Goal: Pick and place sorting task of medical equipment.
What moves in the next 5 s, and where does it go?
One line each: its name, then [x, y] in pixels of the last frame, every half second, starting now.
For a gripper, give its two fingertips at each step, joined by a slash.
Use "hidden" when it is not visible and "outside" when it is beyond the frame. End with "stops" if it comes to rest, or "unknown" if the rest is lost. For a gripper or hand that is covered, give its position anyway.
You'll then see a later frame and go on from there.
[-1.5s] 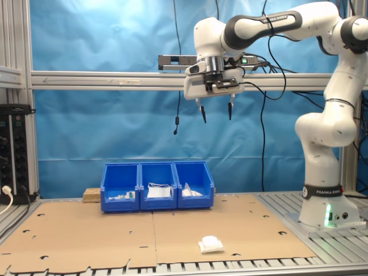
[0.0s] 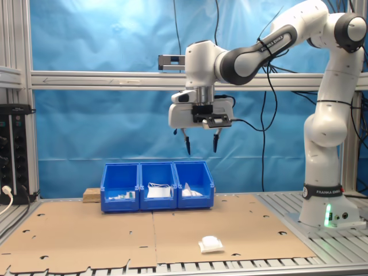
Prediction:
gripper: [190, 154]/[214, 152] [197, 182]/[221, 180] [202, 196]/[226, 194] [205, 218]/[228, 215] [206, 236]/[230, 232] [200, 239]/[225, 237] [200, 247]/[225, 244] [195, 246]/[220, 244] [196, 246]/[221, 244] [198, 246]/[222, 244] [200, 247]/[224, 244]

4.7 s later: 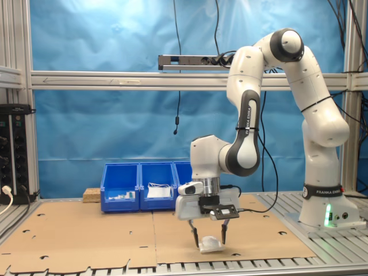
white packaged gauze bandage: [211, 244] [212, 244] [212, 244] [213, 243] [213, 239] [209, 234] [195, 210] [188, 176] [184, 151] [186, 142] [190, 140]
gripper: [198, 247]/[223, 244] [200, 247]/[224, 244] [200, 247]/[224, 244] [200, 247]/[224, 243] [208, 246]/[216, 245] [209, 243]/[212, 243] [189, 215]/[192, 215] [178, 177]/[181, 178] [181, 156]/[185, 157] [184, 148]/[187, 148] [191, 146]/[193, 147]

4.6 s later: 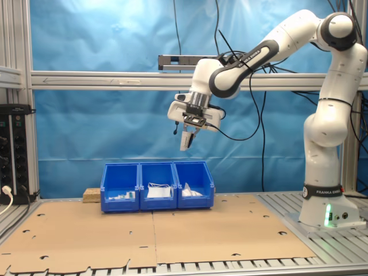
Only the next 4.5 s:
white packaged gauze bandage: [186, 141] [191, 140] [193, 144] [194, 152] [195, 158] [196, 164] [196, 185] [195, 191] stops
gripper: [185, 147]/[188, 148] [192, 146]/[195, 147] [194, 150]/[197, 151] [196, 158]/[198, 159] [197, 160]/[199, 161] [196, 161]/[200, 162] [191, 159]/[204, 163] [189, 158]/[204, 162] [183, 153]/[199, 158] [171, 136]/[191, 143]

